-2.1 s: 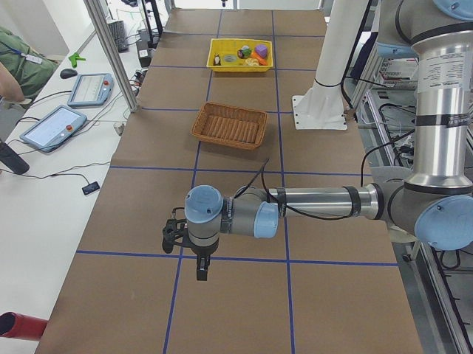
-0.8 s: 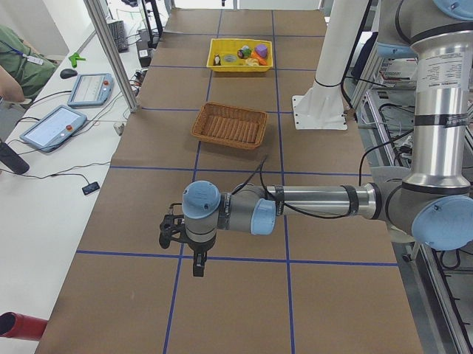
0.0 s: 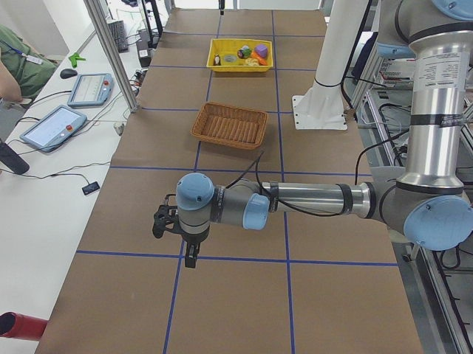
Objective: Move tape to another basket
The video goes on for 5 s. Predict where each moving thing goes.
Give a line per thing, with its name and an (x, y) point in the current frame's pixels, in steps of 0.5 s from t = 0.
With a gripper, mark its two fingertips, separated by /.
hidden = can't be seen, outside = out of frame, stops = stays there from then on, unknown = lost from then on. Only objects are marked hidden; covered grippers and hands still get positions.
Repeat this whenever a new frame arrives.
yellow tape roll: (230, 60) (230, 60) (230, 60) (230, 60) (230, 60) (230, 60) (230, 60) (230, 60) (225, 56) (219, 50) (213, 44)
robot's left gripper: (192, 262)/(197, 235) (188, 264)/(195, 237) (189, 265)/(196, 238) (188, 264)/(195, 238) (187, 263)/(194, 236) (185, 262)/(193, 236) (184, 261)/(191, 235) (183, 260)/(191, 234) (183, 260)/(190, 233) (182, 259)/(189, 232) (171, 241)/(178, 215)
robot's right gripper: (223, 17)/(221, 12) (223, 29)/(219, 24) (224, 37)/(217, 32) (225, 46)/(218, 42) (229, 55)/(222, 51) (231, 58)/(224, 54) (231, 59)/(226, 56) (230, 59)/(228, 58) (228, 54)/(227, 54) (222, 43)/(221, 43) (213, 40)/(213, 39)

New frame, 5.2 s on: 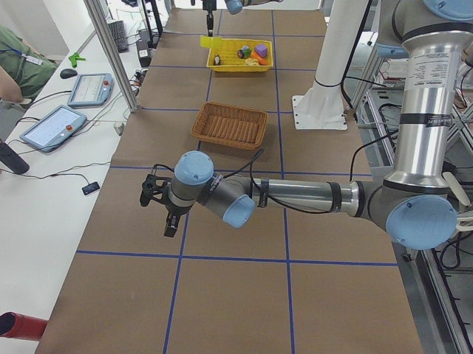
yellow tape roll: (211, 42) (213, 47) (216, 53) (224, 53) (232, 52) (238, 49) (240, 48) stops
robot's left gripper: (168, 230)/(174, 204) (168, 197)/(168, 171) (177, 152)/(170, 128) (194, 115)/(185, 92) (211, 80)/(203, 58) (226, 60)/(216, 40) (230, 55)/(220, 35) (235, 53)/(225, 33) (237, 50)/(227, 32) (235, 47)/(228, 34) (233, 44)/(230, 38)
robot's right gripper: (211, 40)/(211, 40) (211, 49)/(211, 49) (217, 56)/(218, 58) (227, 57)/(227, 59) (234, 57)/(234, 60) (238, 56)/(238, 60) (241, 55)/(241, 58) stops

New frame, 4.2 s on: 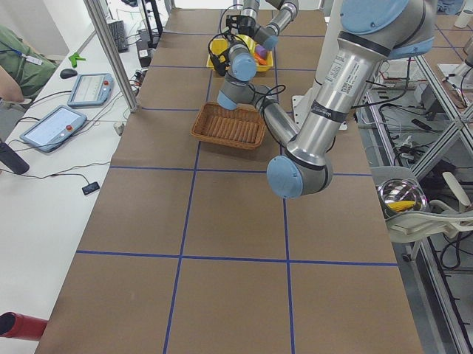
yellow tape roll: (242, 47) (242, 47) (242, 47) (242, 46) (238, 55) (233, 65) (230, 74) (234, 86) (238, 98) (239, 109) (236, 120)
robot's left gripper: (236, 49)/(228, 33) (233, 44)/(230, 37) (233, 44)/(230, 39) (233, 44)/(231, 39) (233, 45)/(231, 41) (228, 56)/(226, 51) (221, 68)/(221, 63) (230, 82)/(230, 78) (236, 90)/(236, 86) (235, 103)/(235, 100) (232, 113)/(232, 109)
robot's right gripper: (242, 54)/(242, 58) (243, 53)/(243, 57) (243, 47)/(243, 58) (243, 43)/(243, 58) (243, 44)/(243, 57) (225, 27)/(225, 36) (209, 12)/(210, 18) (207, 12)/(206, 14) (211, 11)/(208, 6) (220, 11)/(215, 2) (222, 11)/(218, 2)

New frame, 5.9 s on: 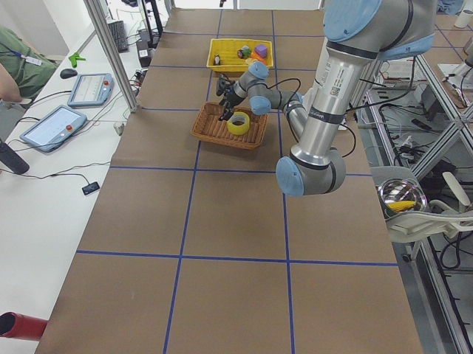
robot's left gripper: (218, 120)/(219, 106) (190, 137)/(192, 123) (172, 187)/(177, 169) (162, 247)/(171, 222) (172, 267)/(180, 240) (181, 265)/(187, 238) (194, 267)/(198, 239) (196, 263)/(200, 236) (198, 263)/(202, 236) stops
robot's right gripper: (222, 9)/outside outside outside (231, 4)/outside (233, 6)/outside (237, 8)/(235, 1) (238, 6)/outside (235, 7)/(232, 1) stops

